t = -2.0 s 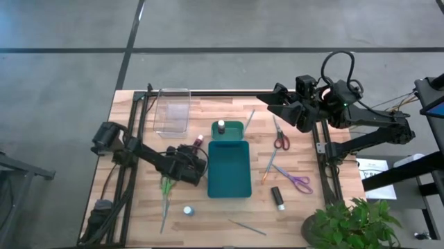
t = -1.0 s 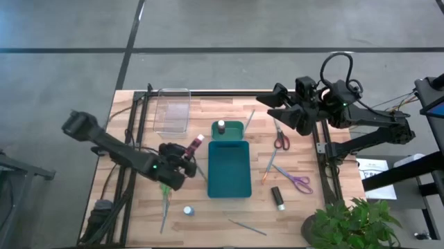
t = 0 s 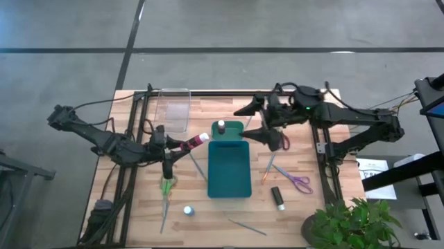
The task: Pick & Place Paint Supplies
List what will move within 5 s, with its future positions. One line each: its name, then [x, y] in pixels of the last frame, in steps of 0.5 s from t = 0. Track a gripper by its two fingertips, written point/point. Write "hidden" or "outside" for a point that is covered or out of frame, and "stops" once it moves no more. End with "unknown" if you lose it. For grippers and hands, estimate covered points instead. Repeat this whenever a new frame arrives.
magenta paint bottle: [194, 142] [195, 143] [195, 145] [195, 146] [195, 147] [195, 146] [195, 146] [195, 146] [196, 147] [198, 146] [210, 144]
robot's left gripper: [189, 144]/[191, 150] [189, 145]/[191, 151] [189, 147]/[190, 154] [190, 147]/[190, 154] [190, 147]/[191, 154] [190, 147]/[191, 154] [190, 147]/[191, 154] [190, 147]/[191, 154] [189, 141]/[191, 157] [189, 148]/[190, 165] [179, 156]/[181, 172]
robot's right gripper: [237, 134]/[233, 115] [216, 148]/[211, 129] [208, 151]/[202, 132] [206, 148]/[201, 129] [204, 149]/[200, 132] [204, 147]/[201, 136] [204, 146]/[202, 140] [204, 146]/[202, 141] [204, 147]/[202, 141] [204, 147]/[203, 141] [212, 145]/[210, 139]

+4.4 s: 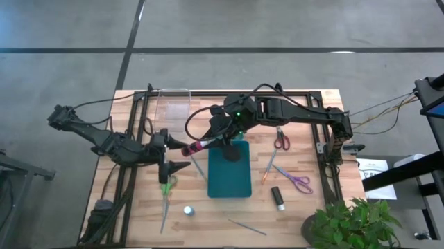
magenta paint bottle: [196, 147] [208, 144] [224, 142] [238, 134] [240, 123] [237, 121] [232, 121] [230, 121] [231, 123] stops
robot's left gripper: [190, 146]/[191, 164] [180, 155]/[182, 171] [174, 146]/[176, 160] [169, 136]/[169, 149] [164, 131]/[165, 144] stops
robot's right gripper: [204, 147]/[202, 141] [208, 146]/[206, 140] [237, 144]/[236, 139] [243, 134]/[244, 129] [245, 120]/[247, 117] [238, 123]/[240, 120] [234, 124]/[237, 120] [232, 123]/[234, 120] stops

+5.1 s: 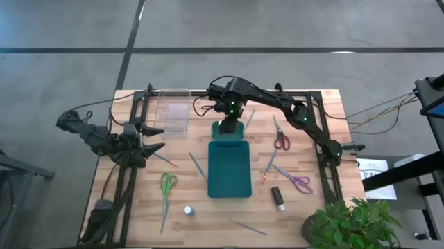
robot's left gripper: [164, 131]/[165, 144] [165, 131]/[165, 144] [165, 132]/[165, 144] [165, 132]/[166, 145] [166, 136]/[165, 149] [171, 151]/[167, 164] [166, 187]/[158, 201] [175, 212]/[172, 227] [189, 202]/[191, 217] stops
robot's right gripper: [232, 125]/[233, 122] [232, 126]/[234, 123] [232, 127]/[234, 123] [229, 127]/[232, 120] [225, 118]/[229, 110] [227, 128]/[230, 119] [236, 147]/[240, 136] [244, 152]/[247, 140] stops

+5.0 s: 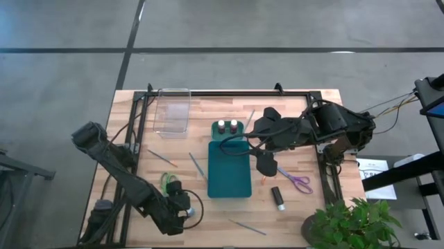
blue paint bottle: [189, 211] [189, 211] [189, 211] [190, 198] [194, 168] [204, 135] [213, 132] [221, 130] stops
robot's left gripper: [189, 202]/[190, 217] [189, 202]/[190, 216] [189, 206]/[189, 214] [191, 206]/[191, 213] [197, 161]/[198, 167] [204, 127]/[206, 132] [222, 126]/[223, 131] stops
robot's right gripper: [244, 151]/[246, 138] [244, 151]/[246, 137] [244, 151]/[246, 137] [245, 152]/[247, 138] [262, 154]/[266, 140] [270, 155]/[275, 142] [270, 150]/[276, 138] stops

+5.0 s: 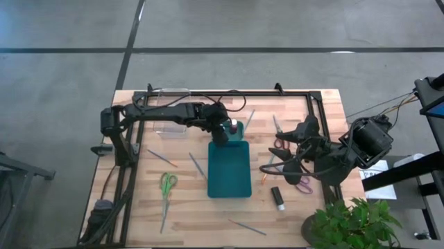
robot's left gripper: [221, 126]/[223, 130] [221, 128]/[223, 132] [221, 127]/[223, 132] [219, 129]/[222, 133] [219, 128]/[223, 134] [218, 127]/[223, 135] [219, 123]/[223, 131] [208, 120]/[209, 130] [187, 111]/[189, 122] [183, 113]/[185, 124] [183, 113]/[186, 124]
robot's right gripper: [270, 149]/[276, 137] [270, 149]/[276, 136] [270, 148]/[276, 136] [270, 148]/[276, 136] [270, 148]/[276, 136] [270, 148]/[276, 136] [270, 149]/[276, 136] [267, 162]/[272, 150] [265, 167]/[273, 160] [271, 188]/[281, 183] [273, 200]/[283, 196]

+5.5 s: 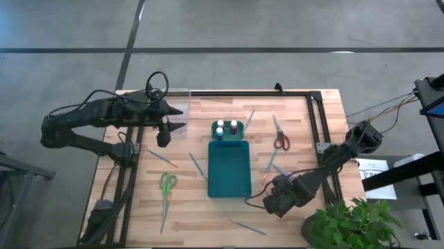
black paint bottle: hidden hidden [277, 198] [277, 198] [277, 198] [273, 193] [268, 160] [264, 128] [255, 113] [255, 110] [255, 106]
robot's left gripper: [183, 113]/[186, 124] [185, 113]/[187, 124] [186, 114]/[189, 125] [186, 114]/[189, 125] [186, 114]/[189, 125] [186, 115]/[189, 125] [190, 120]/[191, 133] [197, 113]/[203, 127] [210, 106]/[223, 125] [232, 111]/[242, 127] [238, 108]/[248, 124]
robot's right gripper: [276, 204]/[285, 200] [273, 205]/[282, 201] [270, 194]/[279, 191] [269, 190]/[278, 186] [269, 191]/[277, 188] [266, 187]/[270, 185] [264, 148]/[267, 146] [265, 119]/[267, 114] [265, 100]/[263, 96] [268, 92]/[264, 90] [265, 90]/[261, 89]

